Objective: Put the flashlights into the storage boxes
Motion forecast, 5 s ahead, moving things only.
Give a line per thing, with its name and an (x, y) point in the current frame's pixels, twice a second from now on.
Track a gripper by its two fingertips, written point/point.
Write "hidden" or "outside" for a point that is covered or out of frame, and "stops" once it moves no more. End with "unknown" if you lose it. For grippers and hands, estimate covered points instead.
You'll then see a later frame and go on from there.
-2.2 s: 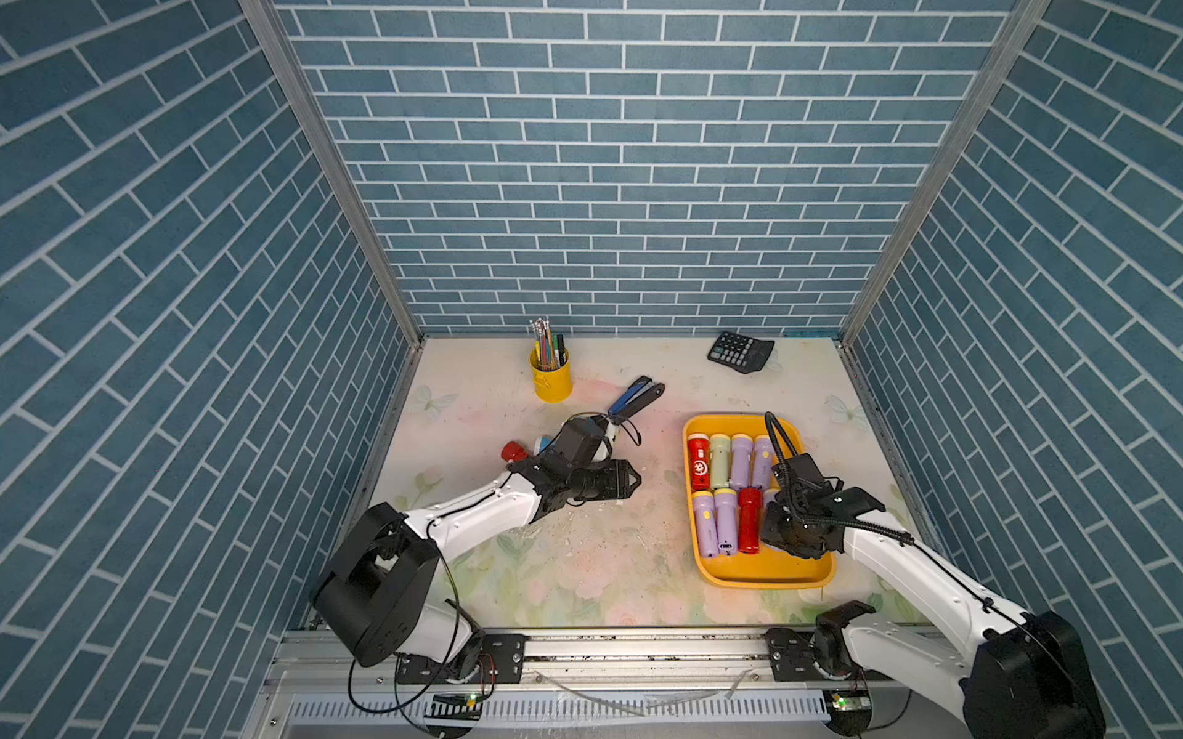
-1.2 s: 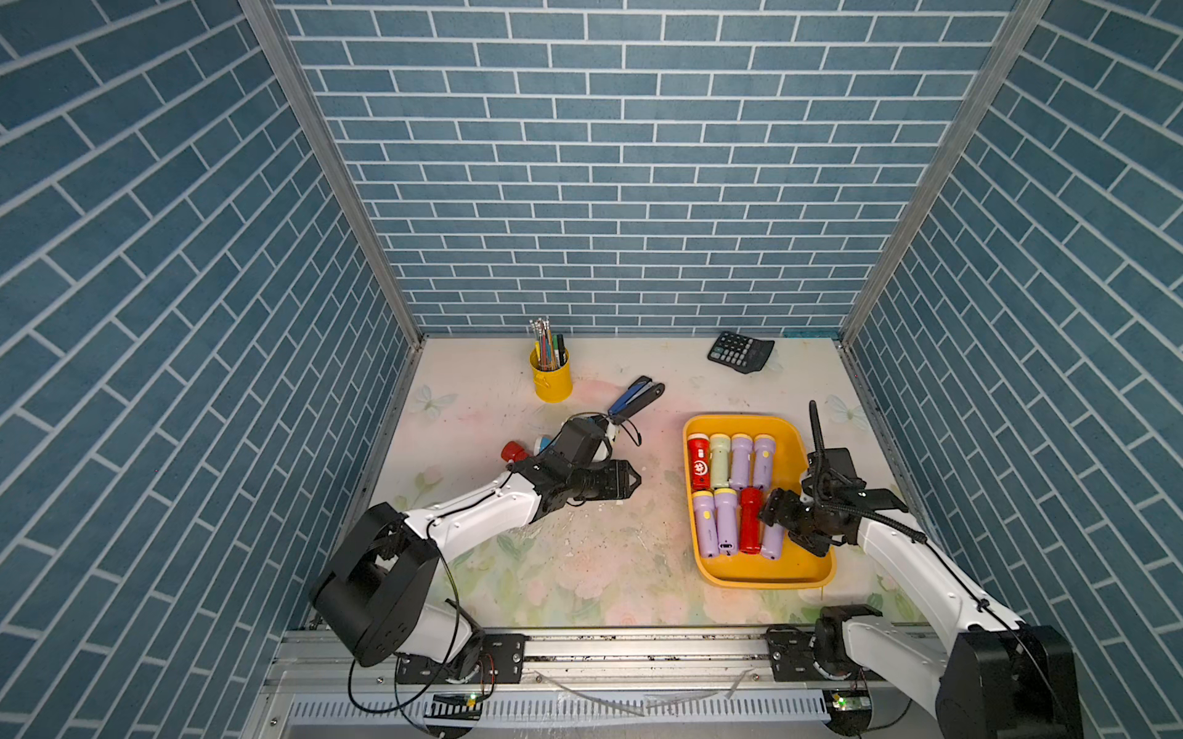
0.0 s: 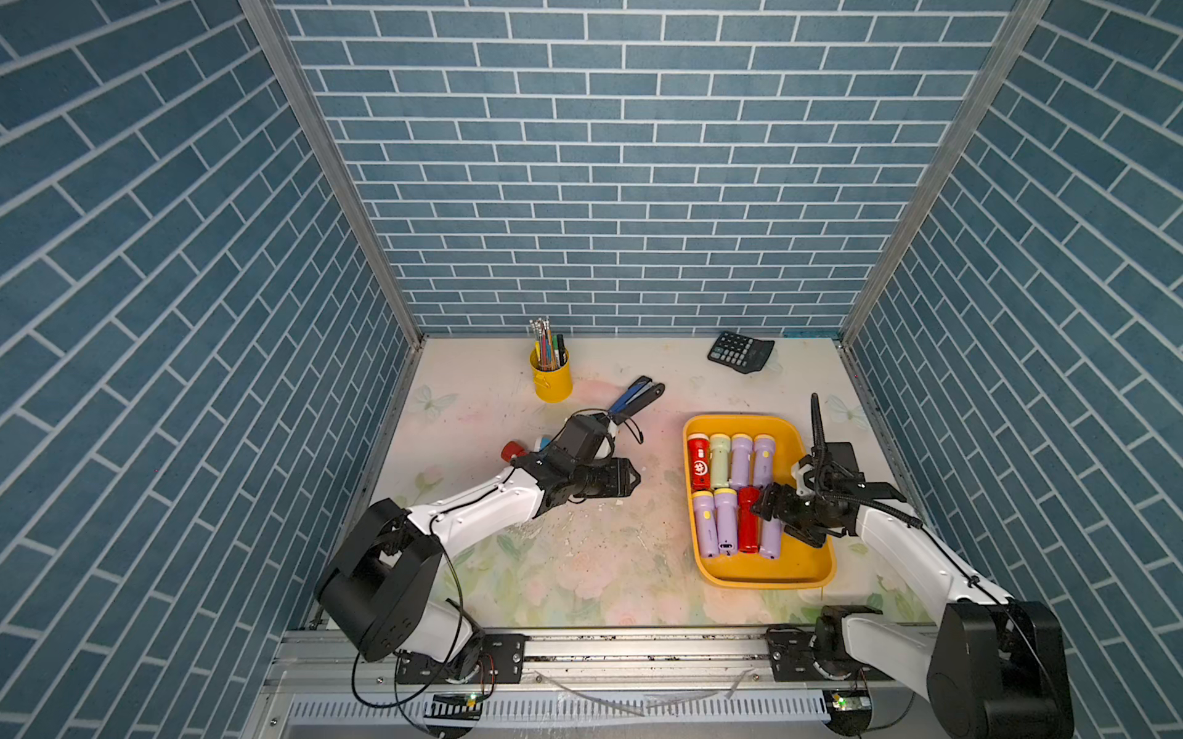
pale green flashlight: hidden hidden hidden (562, 488) (562, 488) (563, 487) (566, 481) (584, 469) (602, 459) (610, 459) (612, 461)
left gripper: (640, 477)/(630, 491) (623, 477)/(616, 491) (575, 476)/(567, 494) (566, 484)/(549, 499) (570, 492)/(547, 497) (570, 496)/(552, 497) (575, 490)/(558, 497) (596, 482)/(575, 495) (613, 477)/(590, 492) (619, 478)/(597, 491) (622, 479)/(600, 493)
right gripper: (754, 499)/(773, 519) (756, 488)/(767, 508) (720, 483)/(732, 504) (706, 480)/(715, 503) (706, 480)/(715, 503) (705, 479)/(715, 502) (701, 472)/(713, 497) (671, 467)/(689, 495) (629, 466)/(654, 495) (607, 458)/(631, 487) (603, 450)/(621, 477)

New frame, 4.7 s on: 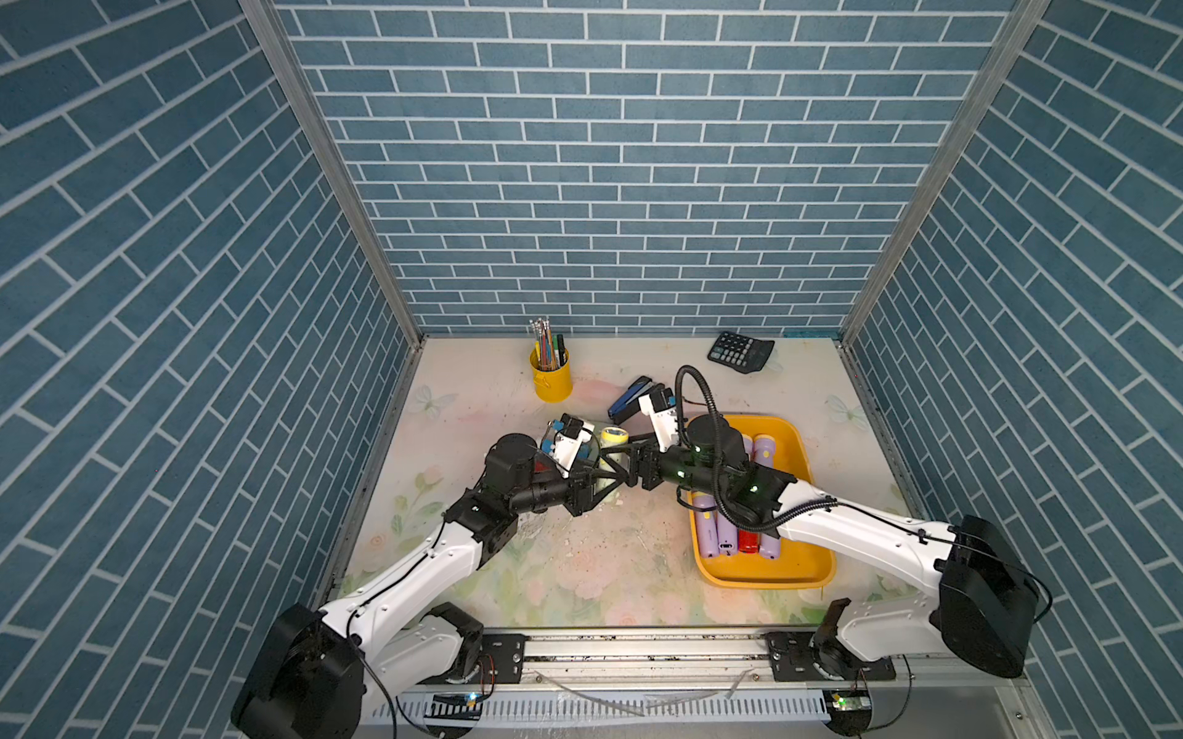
pale green flashlight: (612, 460) (612, 462) (622, 462) (682, 469) (716, 467) (715, 458) stops
right gripper: (603, 453)/(625, 482) (603, 449)/(619, 473) (611, 446)/(628, 466) (671, 447)/(687, 463) (705, 444)/(723, 456) (702, 436)/(723, 445) (701, 436)/(723, 445) (699, 430)/(726, 441) (711, 411)/(733, 426) (710, 413)/(727, 432) (697, 431)/(712, 453)

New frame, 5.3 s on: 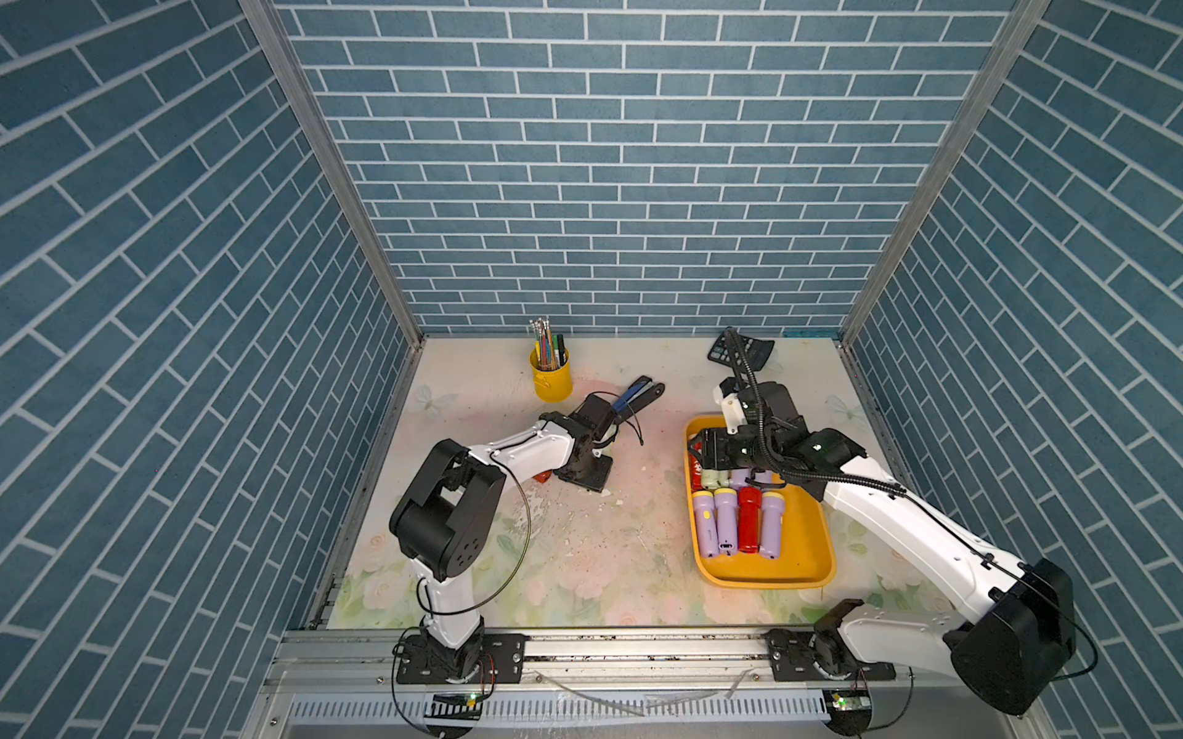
pale green flashlight: hidden hidden (604, 454) (625, 434) (627, 432) (627, 434) (627, 434) (627, 436) (641, 442) (691, 454) (741, 466)
left gripper: (608, 473)/(584, 482) (606, 475)/(590, 480) (610, 471)/(593, 479) (634, 462)/(614, 473) (636, 460)/(616, 471) (636, 462)/(616, 473) (636, 462)/(614, 475) (634, 464)/(612, 479) (641, 469)/(617, 495) (645, 473)/(622, 498) (649, 477)/(627, 501)
right gripper: (689, 442)/(702, 466) (693, 445)/(706, 469) (695, 440)/(712, 469) (662, 440)/(682, 473) (636, 447)/(653, 479) (628, 436)/(645, 467) (617, 430)/(632, 460) (617, 436)/(630, 456) (630, 442)/(645, 460) (681, 448)/(699, 463) (732, 454)/(752, 466)

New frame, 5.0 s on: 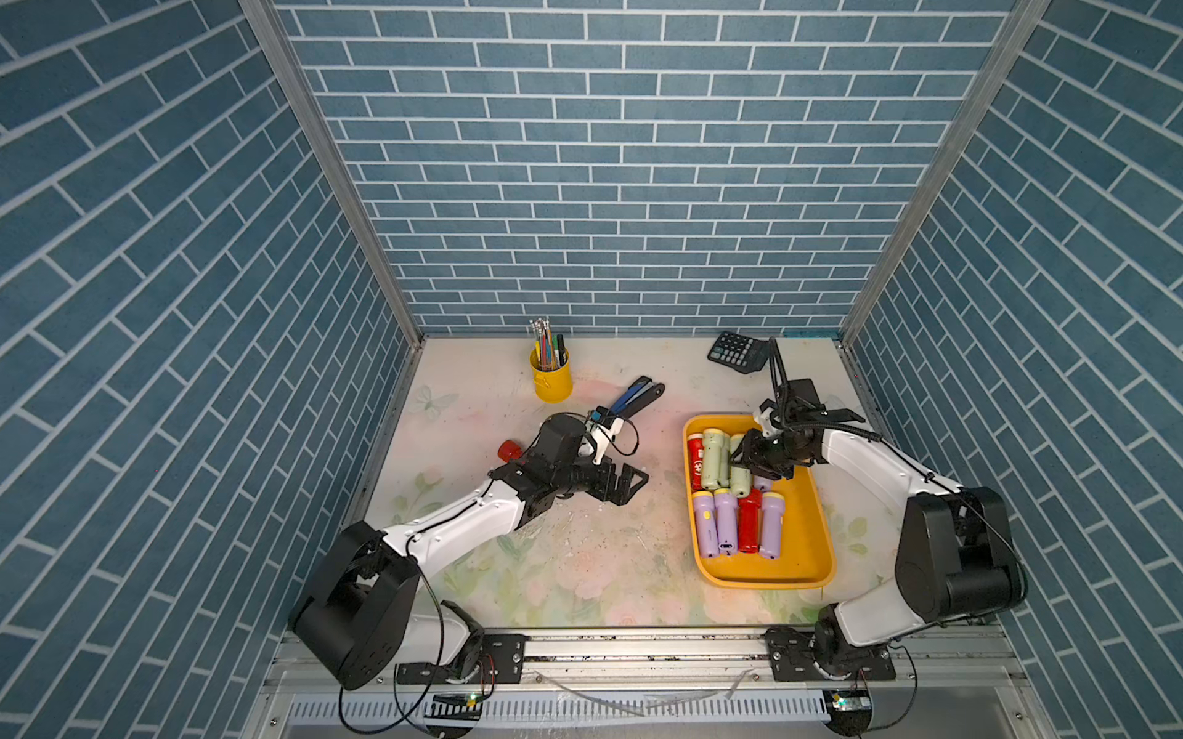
left gripper: (649, 477)/(627, 501) (647, 476)/(625, 501) (646, 476)/(624, 501) (637, 477)/(618, 502) (618, 477)/(604, 506) (588, 477)/(579, 507) (564, 475)/(558, 504) (549, 472)/(548, 500) (540, 468)/(543, 494) stops
right gripper: (732, 454)/(752, 466) (726, 445)/(747, 456) (726, 445)/(748, 457) (717, 446)/(739, 462) (695, 453)/(712, 473) (660, 462)/(674, 482) (630, 452)/(643, 472) (610, 433)/(623, 453) (602, 428)/(615, 448) (595, 421)/(606, 441) (593, 422)/(603, 441)

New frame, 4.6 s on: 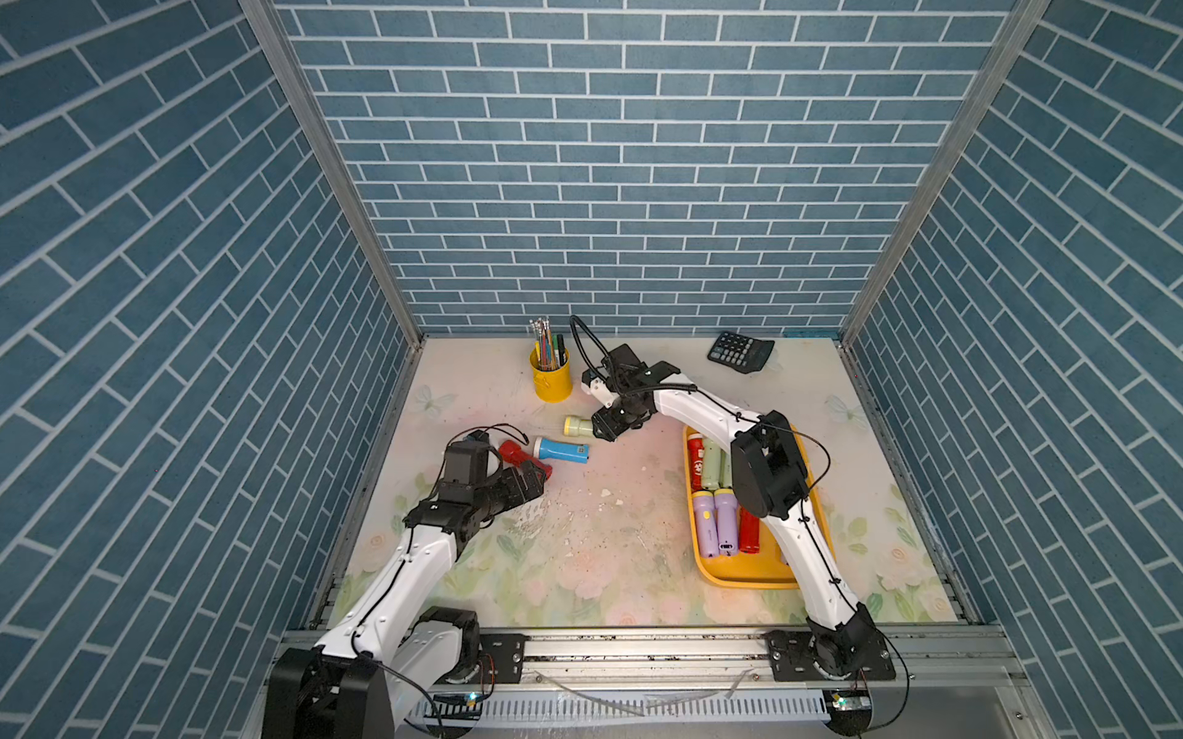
pale green flashlight: (590, 429) (590, 429) (593, 425) (627, 430) (684, 443) (732, 471) (761, 499) (771, 515) (771, 524) stops
left gripper: (538, 467)/(542, 493) (538, 467)/(542, 493) (538, 467)/(542, 493) (555, 465)/(554, 493) (603, 464)/(590, 491) (653, 467)/(638, 493) (665, 471)/(650, 495) stops
right gripper: (593, 419)/(604, 440) (593, 422)/(603, 441) (597, 423)/(603, 442) (629, 434)/(637, 451) (677, 462)/(695, 471) (723, 490)/(741, 499) (751, 514)/(770, 522) (761, 525)/(781, 531) stops

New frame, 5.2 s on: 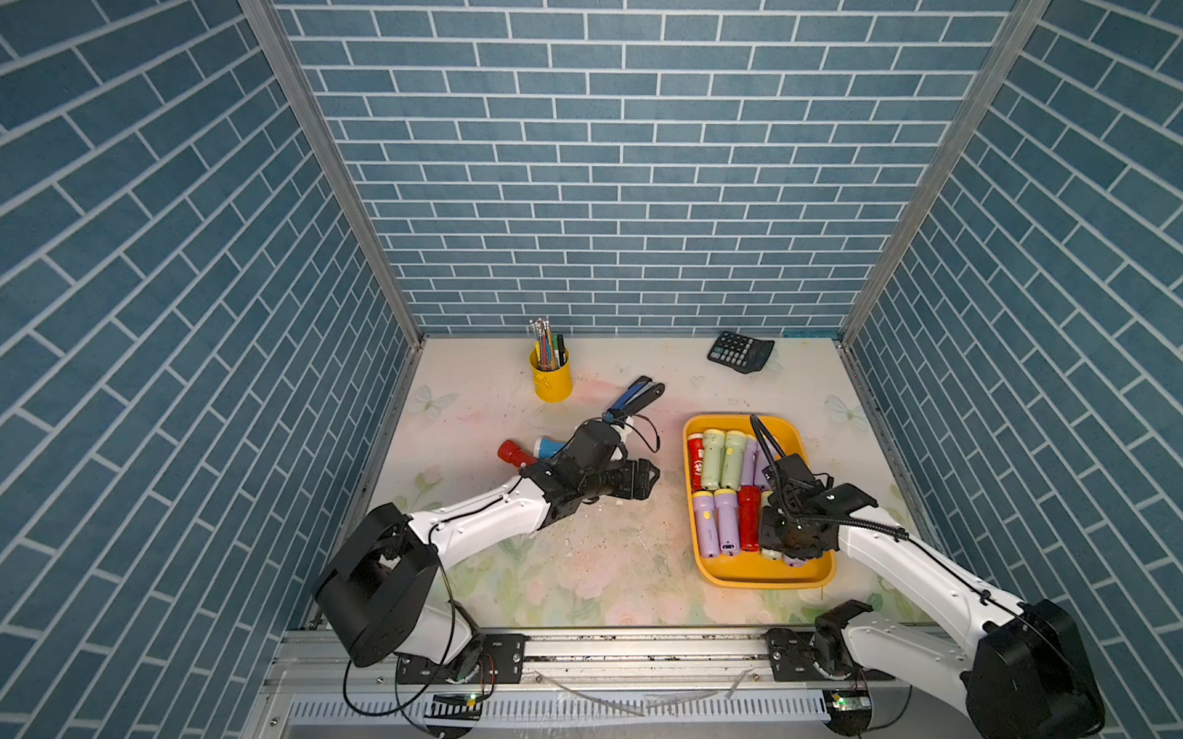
red flashlight: (525, 460) (525, 460) hidden hidden hidden hidden hidden (521, 460) (522, 464) (529, 462) (553, 442)
left gripper: (660, 471)/(645, 497) (640, 462)/(627, 490) (595, 465)/(589, 491) (551, 467)/(551, 491) (548, 469)/(538, 486) (546, 471)/(524, 481) (542, 473)/(514, 476) (534, 475)/(514, 475) (532, 479)/(514, 481) (539, 480)/(520, 485) (564, 464)/(545, 473)
right gripper: (760, 528)/(786, 536) (754, 503)/(780, 514) (691, 478)/(712, 492) (628, 453)/(643, 471) (628, 454)/(643, 473) (627, 455)/(642, 475) (627, 457)/(641, 477) (627, 458)/(641, 478) (628, 461)/(643, 480) (629, 461)/(646, 481) (625, 449)/(651, 477)

